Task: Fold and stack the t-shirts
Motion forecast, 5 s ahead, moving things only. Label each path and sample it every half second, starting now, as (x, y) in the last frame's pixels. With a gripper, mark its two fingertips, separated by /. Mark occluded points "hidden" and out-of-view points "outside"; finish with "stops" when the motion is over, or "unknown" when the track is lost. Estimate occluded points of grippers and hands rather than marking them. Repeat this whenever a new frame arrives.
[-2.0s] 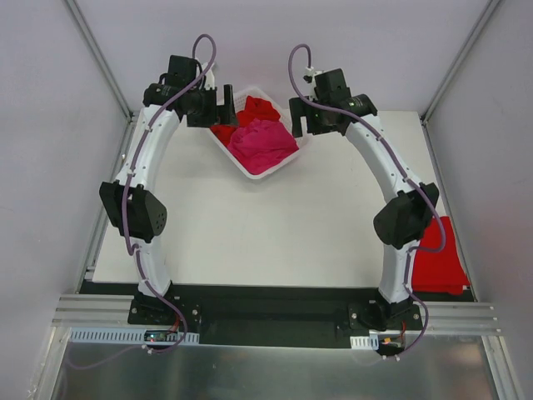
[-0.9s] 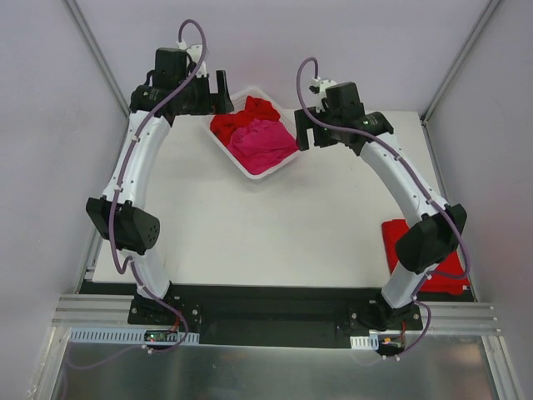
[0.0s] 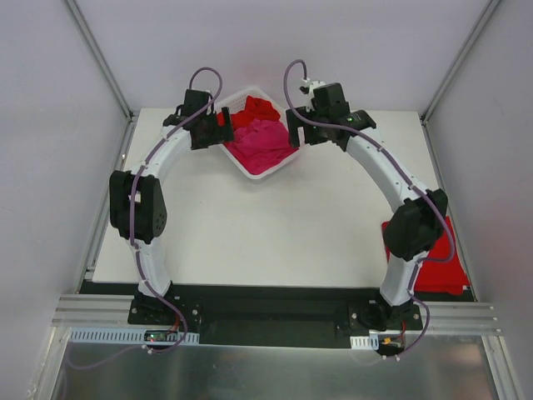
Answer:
white plastic basket: (257, 133) (257, 133) (258, 136) (261, 143) (264, 144) (262, 149) stops
pink t-shirt: (261, 146) (261, 146) (260, 149) (259, 155) (261, 156) (261, 160) (261, 162) (261, 152) (259, 184) (257, 222) (256, 240)
crumpled red t-shirt: (249, 122) (249, 122) (251, 124) (256, 128) (263, 129) (264, 136) (264, 137) (263, 143) stops
left gripper: (232, 140)/(226, 108) (233, 141)/(224, 110) (230, 141)/(222, 120) (224, 141)/(222, 136) (228, 137)/(226, 133) (227, 142)/(226, 138) stops
right gripper: (295, 147)/(291, 111) (297, 144)/(293, 107) (296, 147)/(292, 111) (295, 150)/(290, 114) (285, 162)/(279, 128) (256, 177)/(242, 151) (266, 167)/(260, 160) (267, 137)/(262, 130) (266, 166)/(254, 152) (266, 205)/(245, 184) (263, 212)/(240, 185)

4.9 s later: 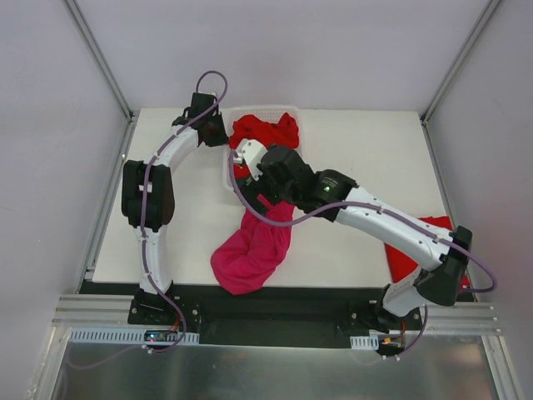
pink t-shirt: (256, 240) (256, 240) (256, 240) (252, 246) (250, 250) stops
left gripper: (228, 143)/(227, 138) (226, 143)/(225, 138) (225, 143)/(223, 138) (225, 143)/(223, 138) (225, 143)/(223, 138) (225, 143)/(223, 138) (225, 143)/(223, 138) (224, 142)/(223, 137) (227, 142)/(223, 123) (232, 142)/(226, 111) (233, 140)/(227, 108)
right gripper: (262, 214)/(239, 187) (263, 204)/(242, 179) (268, 193)/(252, 176) (263, 200)/(253, 190) (263, 200)/(256, 191) (274, 190)/(263, 170) (288, 175)/(279, 161) (293, 169)/(288, 164) (293, 168)/(288, 164) (296, 167)/(291, 164) (307, 169)/(302, 167)

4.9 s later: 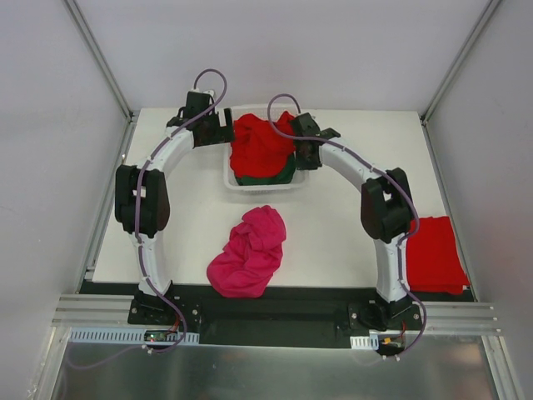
white plastic basket: (266, 149) (302, 143) (338, 136) (354, 129) (343, 126) (342, 126) (342, 126) (341, 123) (347, 122) (372, 120) (379, 123)
crumpled red t-shirt: (262, 146) (299, 139) (336, 131) (352, 122) (347, 121) (347, 121) (347, 121) (347, 118) (352, 117) (376, 119) (384, 121)
dark green t-shirt: (266, 171) (295, 161) (324, 151) (332, 140) (318, 135) (317, 135) (317, 135) (316, 129) (320, 127) (343, 124) (351, 126)
right gripper: (304, 169)/(299, 167) (329, 169)/(324, 166) (355, 169)/(350, 165) (356, 160)/(351, 157) (343, 162)/(316, 137) (340, 144)/(326, 113) (328, 170)/(327, 159) (321, 167)/(320, 159) (325, 162)/(324, 155) (344, 156)/(343, 151) (360, 161)/(350, 153)

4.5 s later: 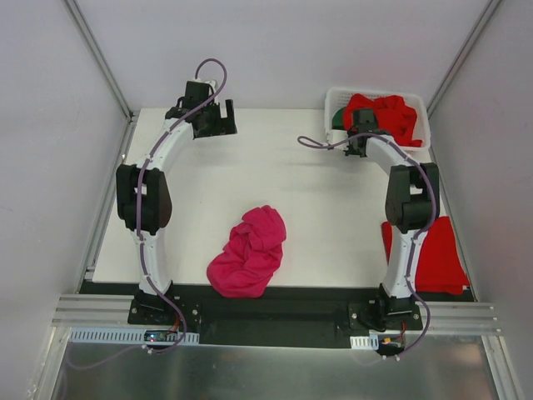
white plastic basket: (377, 120) (380, 124) (382, 127) (384, 131) (394, 125) stops
crumpled red t-shirt: (381, 119) (384, 121) (387, 123) (390, 125) (397, 121) stops
dark green t-shirt: (348, 123) (351, 126) (354, 129) (357, 131) (365, 128) stops
left gripper: (236, 132)/(229, 100) (236, 133)/(229, 100) (236, 133)/(230, 101) (236, 133)/(230, 101) (236, 133)/(230, 101) (236, 133)/(230, 101) (236, 133)/(230, 101) (236, 133)/(230, 100) (241, 140)/(234, 107) (238, 176)/(230, 140) (218, 229)/(206, 194)
right gripper: (347, 155)/(346, 150) (361, 162)/(350, 153) (375, 168)/(354, 156) (388, 175)/(358, 159) (404, 172)/(377, 162) (420, 166)/(396, 160) (431, 166)/(406, 157) (400, 155)/(387, 132) (333, 153)/(334, 116) (295, 192)/(290, 159) (271, 231)/(260, 201)

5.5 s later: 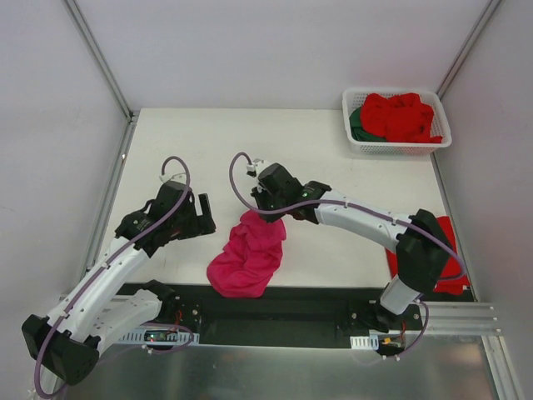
pink t-shirt: (248, 253) (248, 253) (248, 253) (248, 239) (247, 227) (256, 219) (273, 216) (276, 225) stops
left gripper: (214, 230)/(203, 195) (214, 229)/(203, 194) (215, 229)/(204, 193) (216, 228)/(206, 193) (224, 223)/(213, 189) (238, 208)/(227, 174) (244, 191)/(234, 157) (240, 186)/(243, 161) (228, 187)/(254, 179) (228, 194)/(252, 185) (239, 195)/(245, 191)
right gripper: (269, 222)/(259, 208) (267, 225)/(252, 198) (265, 227)/(248, 200) (256, 185)/(247, 171) (251, 148)/(247, 142) (261, 124)/(277, 111) (277, 117)/(332, 89) (278, 133)/(334, 107) (285, 141)/(338, 118) (283, 143)/(335, 120) (281, 146)/(331, 122)

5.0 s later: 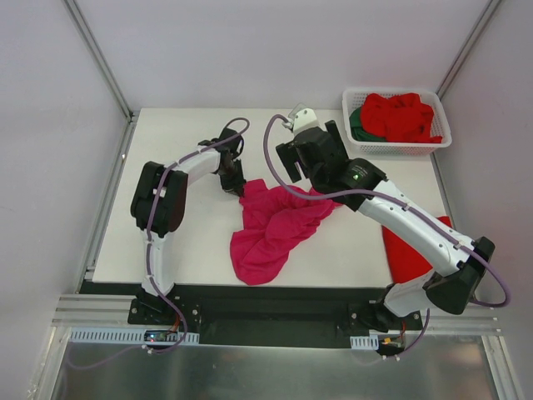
pink t-shirt: (277, 225) (265, 217) (193, 177) (192, 185) (194, 176) (170, 175) (146, 173) (220, 189) (225, 190) stops
left gripper: (240, 195)/(244, 192) (222, 173)/(226, 169) (187, 148)/(192, 144) (182, 138)/(187, 133) (175, 143)/(178, 136) (177, 137)/(180, 131) (178, 131)/(182, 126) (248, 128)/(243, 88) (222, 171)/(216, 131) (192, 181)/(180, 145) (193, 175)/(179, 139)
right gripper: (281, 147)/(331, 122) (281, 147)/(331, 122) (281, 147)/(331, 122) (277, 151)/(324, 125) (273, 154)/(320, 126) (271, 156)/(316, 128) (268, 157)/(312, 130) (275, 158)/(319, 131) (252, 196)/(241, 166) (239, 189)/(225, 160) (245, 195)/(229, 168)

